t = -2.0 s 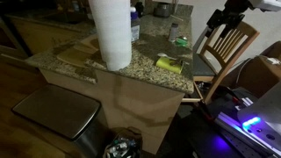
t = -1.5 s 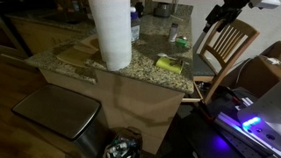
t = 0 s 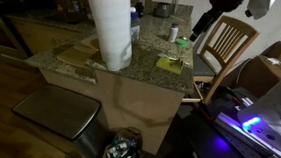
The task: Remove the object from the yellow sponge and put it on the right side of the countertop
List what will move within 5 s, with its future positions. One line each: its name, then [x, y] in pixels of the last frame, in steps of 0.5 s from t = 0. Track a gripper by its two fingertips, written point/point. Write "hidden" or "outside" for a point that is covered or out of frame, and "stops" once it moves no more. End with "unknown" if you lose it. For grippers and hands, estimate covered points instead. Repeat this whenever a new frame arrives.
gripper: [202, 30]/[192, 39] [203, 34]/[192, 41] [205, 37]/[195, 43] [210, 41]/[199, 46] [215, 2]/[202, 6] outside [212, 19]/[201, 21] [203, 36]/[192, 40] [207, 39]/[196, 44] [211, 39]/[200, 44] [197, 68]/[189, 75]

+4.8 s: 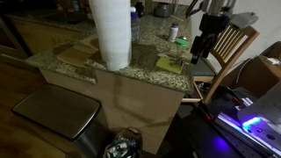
small metal keys: [176, 63] [176, 63] [176, 63] [176, 63] [176, 63] [180, 56] [186, 45] [191, 34] hidden hidden hidden
gripper: [203, 57]/[194, 63] [196, 68]/[187, 74] [190, 63]/[181, 69] [189, 63]/[179, 68] [186, 60]/[175, 64] [183, 63]/[177, 65] [186, 64]/[184, 65] [195, 32]/[194, 32] [210, 7]/[209, 5] outside outside

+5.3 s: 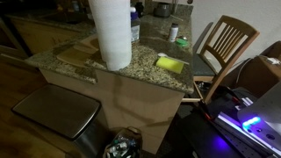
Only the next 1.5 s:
small metal keys: [190, 1] [188, 10] [184, 20] [180, 29]
gripper: outside [190, 9]/[189, 8] [189, 19]/[188, 18] [182, 28]/[181, 27]

